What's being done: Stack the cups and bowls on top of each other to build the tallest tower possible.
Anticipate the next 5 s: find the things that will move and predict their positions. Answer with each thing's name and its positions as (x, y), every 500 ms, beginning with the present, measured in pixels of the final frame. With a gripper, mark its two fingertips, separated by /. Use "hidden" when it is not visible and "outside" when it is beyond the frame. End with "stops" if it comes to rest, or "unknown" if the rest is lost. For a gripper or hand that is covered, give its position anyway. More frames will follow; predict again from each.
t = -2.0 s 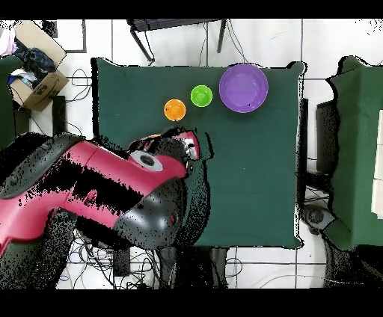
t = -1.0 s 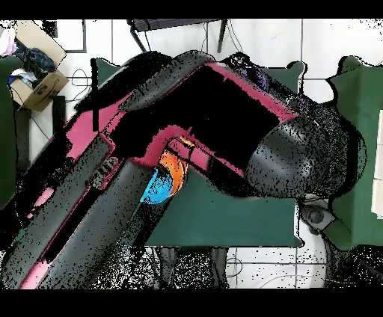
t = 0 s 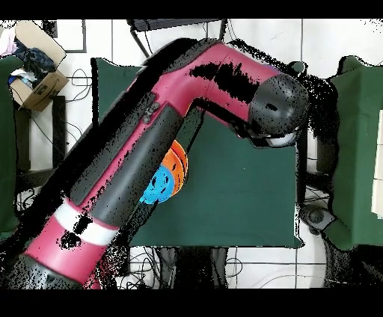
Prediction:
gripper: (261, 120)/(261, 120) (265, 118)/(265, 118) (267, 118)/(267, 118) (261, 116)/(261, 116) (247, 114)/(248, 113) (243, 117)/(249, 107) (244, 118)/(249, 108) (245, 123)/(248, 112) (246, 125)/(246, 114) (247, 122)/(247, 111) (247, 120)/(247, 109)

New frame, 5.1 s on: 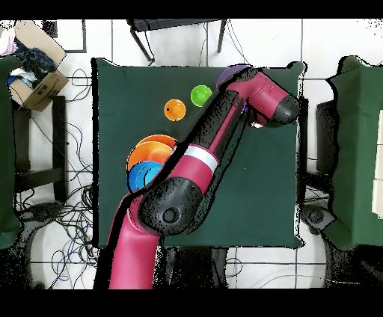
purple bowl: (241, 89) (241, 89) (240, 87) (240, 84) (241, 83) (256, 94) (271, 107) (243, 107) (211, 106) (187, 109) (175, 113)
gripper: (246, 119)/(246, 108) (238, 116)/(239, 105) (235, 112)/(235, 104) (238, 105)/(238, 104) (240, 104)/(240, 103) (252, 113)/(252, 113) (257, 128)/(257, 128) (232, 136)/(232, 136) (192, 130)/(192, 130) (158, 127)/(158, 127) (151, 130)/(151, 130)

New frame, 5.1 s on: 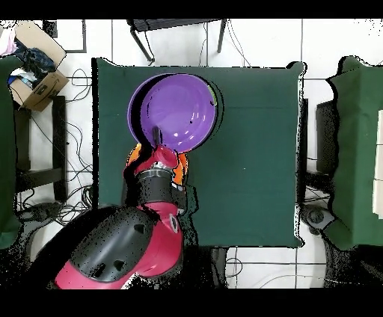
purple bowl: (173, 114) (176, 128) (177, 140) (178, 149) (185, 158) (203, 179) (205, 192) (193, 185) (186, 178) (185, 177) (183, 178)
gripper: (152, 132)/(152, 132) (153, 144)/(153, 144) (156, 152)/(156, 152) (155, 159)/(155, 159) (162, 167)/(162, 167) (186, 180)/(186, 180) (182, 195)/(182, 195) (168, 189)/(168, 189) (163, 183)/(163, 183) stops

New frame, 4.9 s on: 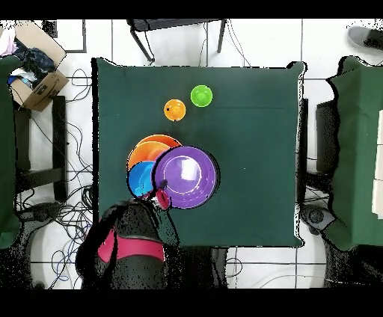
purple bowl: (184, 177) (179, 179) (167, 181) (158, 179) (158, 179) (163, 180) (160, 176) (155, 171) (154, 170) (155, 170) (158, 171)
gripper: (161, 183)/(161, 183) (156, 186)/(156, 186) (147, 190)/(147, 190) (138, 189)/(138, 189) (139, 189)/(139, 189) (145, 189)/(145, 189) (141, 185)/(141, 185) (135, 179)/(135, 179) (135, 178)/(135, 178) (137, 178)/(137, 178) (140, 180)/(140, 180)

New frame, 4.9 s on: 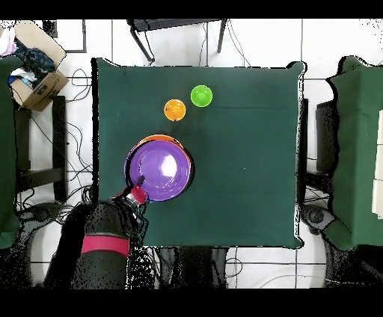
purple bowl: (157, 171) (161, 172) (163, 173) (163, 173) (163, 171) (164, 166) stops
gripper: (139, 179)/(139, 179) (143, 183)/(143, 183) (144, 183)/(144, 183) (144, 183)/(144, 183) (141, 185)/(147, 181) (137, 182)/(147, 177) (136, 181)/(145, 176) (136, 181)/(145, 176) (136, 180)/(145, 175) (135, 176)/(146, 172) (131, 173)/(142, 168)

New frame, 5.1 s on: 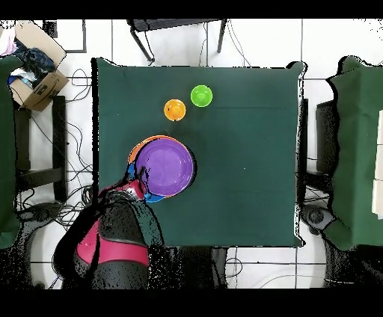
gripper: (129, 173)/(141, 168) (129, 168)/(141, 164) (154, 136)/(168, 134) (167, 103)/(181, 99) (162, 90)/(176, 87) (161, 77)/(175, 75) (165, 69)/(179, 68) (166, 74)/(178, 74) (163, 84)/(175, 83) (160, 95)/(172, 94) (159, 101)/(172, 100)

